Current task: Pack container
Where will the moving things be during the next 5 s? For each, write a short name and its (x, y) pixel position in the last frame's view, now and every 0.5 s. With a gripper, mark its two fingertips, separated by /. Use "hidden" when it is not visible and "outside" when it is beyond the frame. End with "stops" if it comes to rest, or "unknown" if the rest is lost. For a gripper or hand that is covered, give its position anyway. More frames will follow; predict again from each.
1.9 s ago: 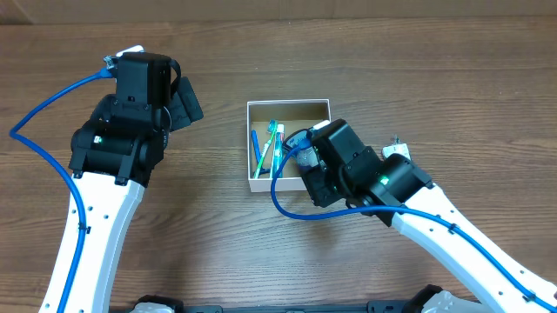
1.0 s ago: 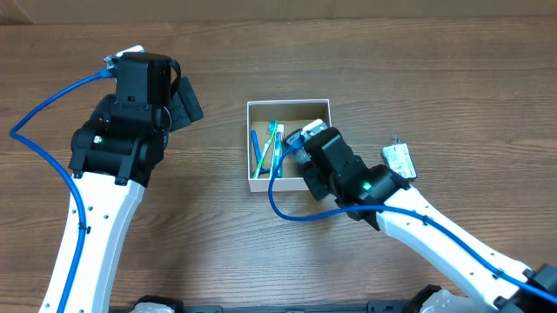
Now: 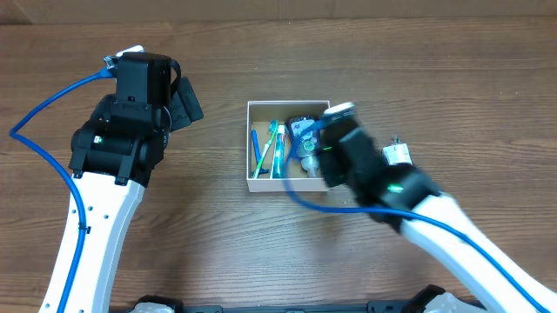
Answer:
green and white packet: (399, 162) (399, 162) (399, 162) (396, 156) (388, 142) (381, 128) (358, 126) (310, 139) (286, 158) (287, 164) (286, 164)
robot's right gripper: (331, 148)/(357, 141) (424, 143)/(461, 154) (385, 156)/(421, 157) (382, 166)/(415, 167) (388, 169)/(407, 170) (394, 146)/(414, 147) (323, 133)/(344, 128) (271, 145)/(291, 138) (262, 155)/(300, 144) (327, 127)/(374, 123) (364, 112)/(411, 117)

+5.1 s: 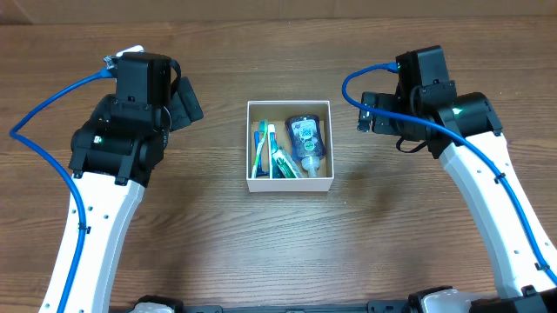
robot's right gripper: (364, 112)/(411, 117) (366, 98)/(414, 101) outside outside (473, 187)/outside (425, 170)/(492, 161) (402, 171)/(458, 161) (393, 176)/(445, 164) (391, 178)/(442, 166) (389, 181)/(438, 169) (389, 181)/(438, 169)

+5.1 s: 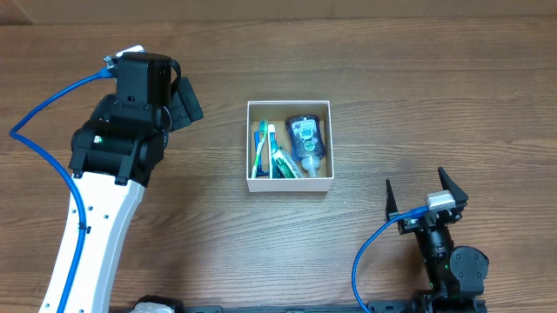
robot's left gripper: (132, 112)/(183, 93) (89, 126)/(146, 100) outside outside (57, 288)/(106, 260) (112, 186)/(163, 178) (131, 178)/(183, 179) (136, 180)/(186, 183) (132, 183)/(181, 180) (129, 187)/(176, 180) (129, 187)/(176, 180)

